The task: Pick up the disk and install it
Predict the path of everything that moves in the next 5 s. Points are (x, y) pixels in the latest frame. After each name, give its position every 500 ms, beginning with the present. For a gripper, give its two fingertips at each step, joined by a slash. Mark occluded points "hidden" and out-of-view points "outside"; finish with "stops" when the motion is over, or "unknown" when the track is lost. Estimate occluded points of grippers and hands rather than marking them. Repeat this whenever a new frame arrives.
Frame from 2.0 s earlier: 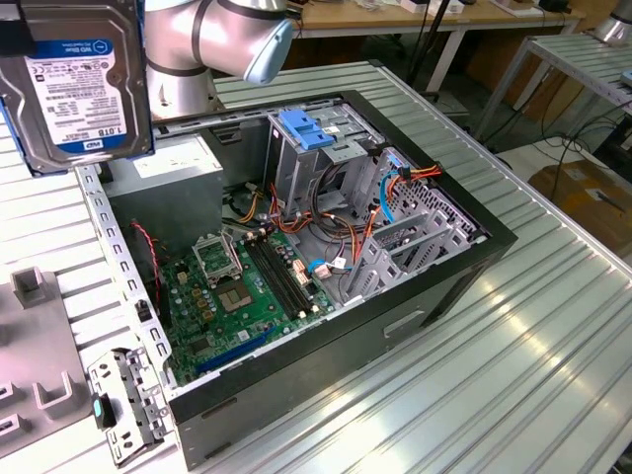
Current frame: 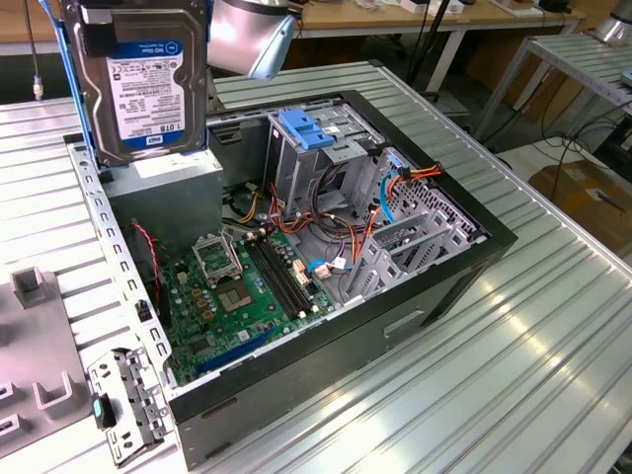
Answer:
hard disk in blue caddy: (141, 78) (155, 82) (174, 83) (195, 82) (212, 80) (220, 80) (222, 81) (224, 82) (226, 83) (228, 84) (231, 86)
gripper: (96, 41)/(105, 58) (107, 48)/(118, 65) (130, 47)/(140, 64) (156, 45)/(167, 62) (176, 44)/(189, 60) (185, 44)/(198, 60) (186, 44)/(199, 60) (187, 45)/(200, 61) (188, 46)/(201, 62) (190, 48)/(202, 64) (191, 51)/(204, 67)

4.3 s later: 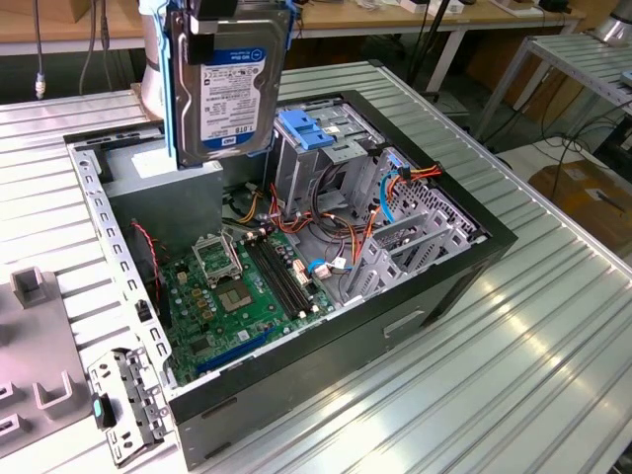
hard disk in blue caddy: (227, 83) (230, 85) (232, 87) (235, 89) (237, 95) (243, 102) (248, 108) (252, 113) (261, 117) (271, 121) (281, 124)
gripper: (189, 47)/(202, 64) (191, 50)/(204, 66) (192, 52)/(206, 68) (194, 54)/(207, 70) (198, 59)/(212, 77) (203, 65)/(217, 83) (209, 73)/(224, 91) (213, 78)/(228, 97) (222, 80)/(237, 99) (238, 79)/(253, 98) (249, 78)/(265, 96)

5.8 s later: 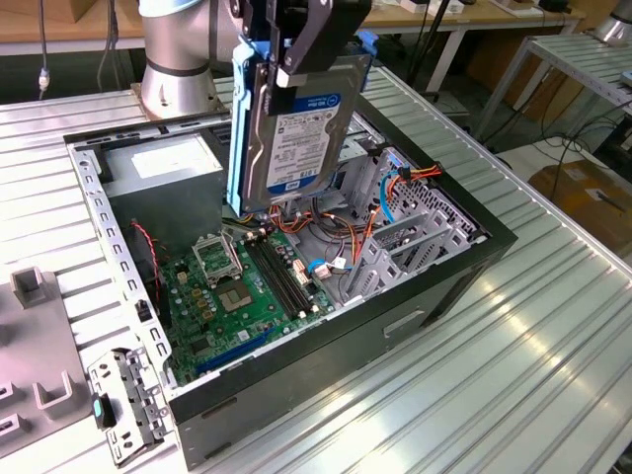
hard disk in blue caddy: (297, 129) (315, 133) (333, 137) (351, 141) (360, 142) (362, 143) (363, 143) (366, 146) (368, 149) (371, 152) (378, 154)
gripper: (263, 93)/(281, 112) (277, 103)/(295, 123) (299, 106)/(318, 126) (321, 107)/(340, 126) (337, 108)/(357, 127) (338, 108)/(358, 126) (339, 108)/(358, 126) (339, 108)/(358, 126) (341, 110)/(360, 129) (345, 115)/(365, 134) (355, 118)/(375, 137)

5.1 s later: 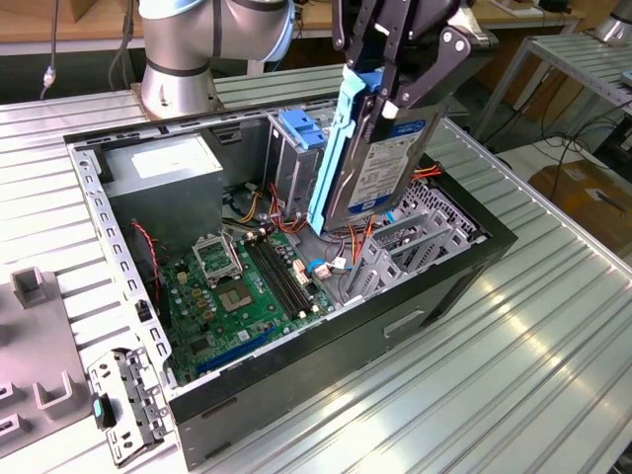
hard disk in blue caddy: (380, 154) (397, 154) (419, 154) (427, 158) (433, 163) (436, 166) (436, 168) (436, 168) (436, 169) (435, 173) (434, 176)
gripper: (358, 118)/(378, 137) (384, 114)/(405, 132) (403, 117)/(424, 134) (417, 123)/(437, 141) (427, 129)/(447, 146) (426, 134)/(446, 151) (426, 134)/(446, 151) (426, 134)/(445, 151) (426, 136)/(446, 153) (425, 141)/(444, 157) (424, 142)/(443, 159)

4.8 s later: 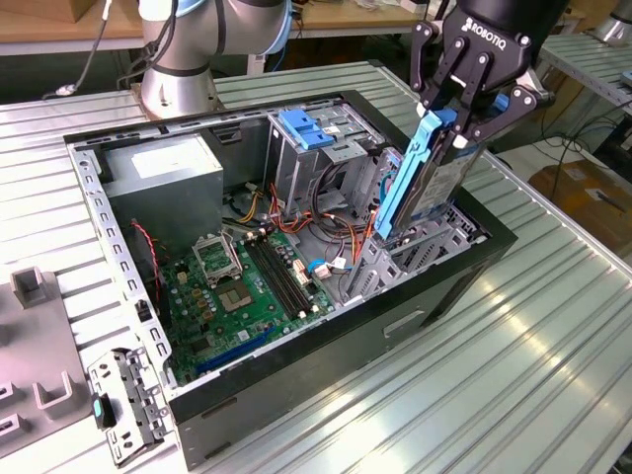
hard disk in blue caddy: (434, 175) (434, 177) (433, 180) (433, 183) (433, 184) (432, 185) (431, 186) (425, 197) (417, 214) (408, 231) (399, 248)
gripper: (424, 142)/(443, 158) (424, 144)/(443, 160) (425, 148)/(444, 165) (424, 150)/(443, 166) (424, 152)/(442, 168) (423, 153)/(442, 170) (422, 155)/(441, 171) (422, 156)/(440, 172) (422, 156)/(440, 172) (419, 155)/(442, 175) (415, 162)/(438, 183)

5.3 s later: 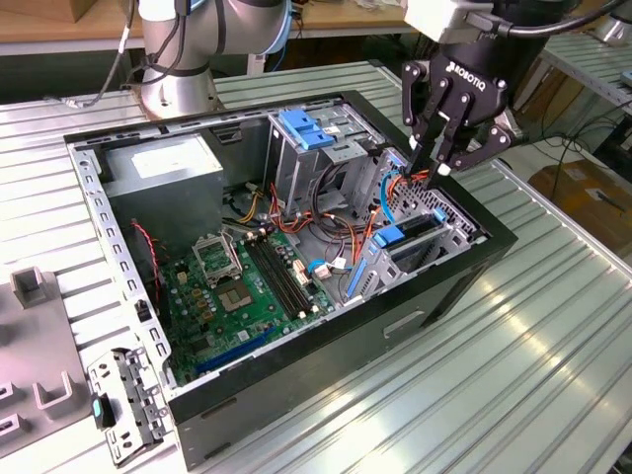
gripper: (415, 170)/(432, 186) (417, 183)/(422, 188) (416, 191)/(417, 192) (413, 198)/(413, 198) (410, 204)/(410, 204) (408, 208)/(408, 209) (408, 209)/(408, 209) (407, 209)/(408, 209) (408, 209)/(409, 209) (413, 207)/(414, 208) (415, 207)/(415, 207)

